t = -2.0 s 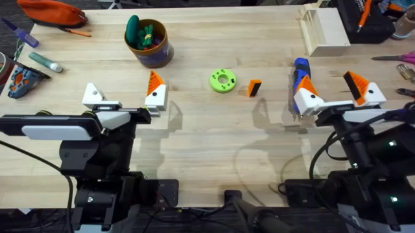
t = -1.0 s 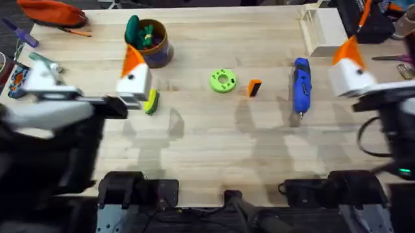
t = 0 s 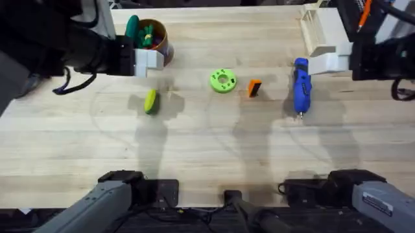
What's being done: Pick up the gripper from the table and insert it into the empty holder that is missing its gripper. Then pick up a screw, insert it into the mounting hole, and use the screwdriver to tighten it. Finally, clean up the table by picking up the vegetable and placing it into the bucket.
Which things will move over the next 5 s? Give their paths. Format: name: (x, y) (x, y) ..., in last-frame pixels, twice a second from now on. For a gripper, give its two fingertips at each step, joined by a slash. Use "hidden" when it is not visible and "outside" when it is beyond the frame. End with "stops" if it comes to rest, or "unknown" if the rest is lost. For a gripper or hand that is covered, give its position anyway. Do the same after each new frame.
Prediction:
left gripper: (88, 57)/(148, 58) (93, 67)/(149, 76) (118, 83)/(167, 99) (125, 88)/(162, 103) (132, 91)/(153, 104) (134, 88)/(148, 101) (117, 42)/(141, 57) (88, 43)/(136, 50) (73, 55)/(142, 56) (66, 58)/(138, 51) (62, 51)/(135, 39)

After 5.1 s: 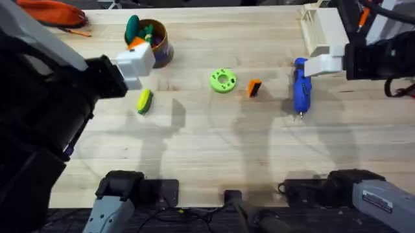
left gripper: (62, 49)/(135, 37) (73, 43)/(155, 44) (96, 59)/(170, 64) (108, 64)/(177, 71) (114, 65)/(180, 74) (142, 77)/(197, 96) (155, 82)/(206, 111) (164, 85)/(212, 122) (168, 87)/(214, 126) stops

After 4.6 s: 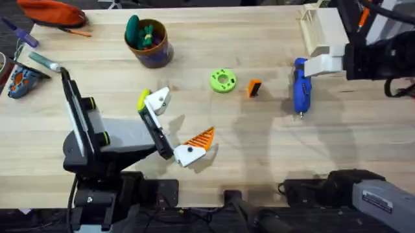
right gripper: (316, 66)/(373, 65) (316, 66)/(373, 65) (316, 66)/(373, 65) (306, 70)/(363, 69) (272, 76)/(324, 75) (251, 83)/(292, 81) (244, 89)/(275, 87) (246, 89)/(270, 86) (247, 89)/(265, 87) (248, 89)/(263, 88) (249, 89)/(260, 88)

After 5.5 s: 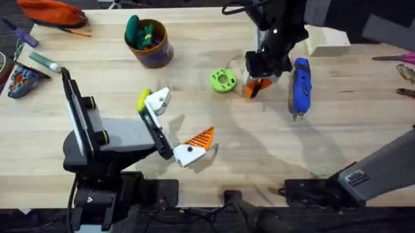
orange gripper finger with black pad: (254, 89) (255, 83) (248, 72) (229, 69) (218, 85) (206, 96) (191, 102) (188, 96) (186, 96) (184, 97) (183, 101)
right gripper: (250, 89)/(259, 89) (251, 84)/(260, 84) (243, 73)/(250, 76) (223, 70)/(227, 76) (212, 87)/(216, 92) (203, 100)/(207, 104) (187, 107)/(192, 110) (182, 99)/(187, 104) (180, 98)/(184, 103) (177, 100)/(182, 105) (177, 105)/(182, 109)

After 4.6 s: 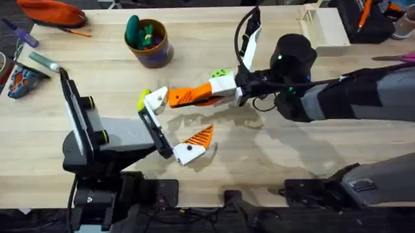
orange gripper finger with black pad: (184, 97) (183, 102) (182, 107) (182, 106) (180, 106) (179, 105) (178, 103) stops
right gripper: (177, 100)/(182, 105) (177, 106)/(182, 110) (178, 110)/(182, 115) (177, 110)/(182, 114) (175, 109)/(180, 113) (175, 108)/(180, 112) (174, 106)/(179, 111) stops

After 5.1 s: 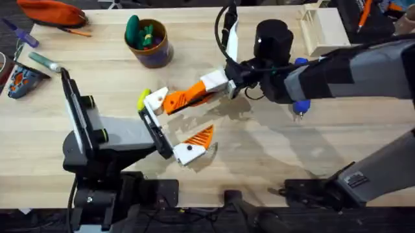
orange gripper finger with black pad: (177, 101) (173, 100) (171, 99) stops
right gripper: (174, 104)/(178, 109) (171, 103)/(175, 107) (168, 101)/(172, 106) stops

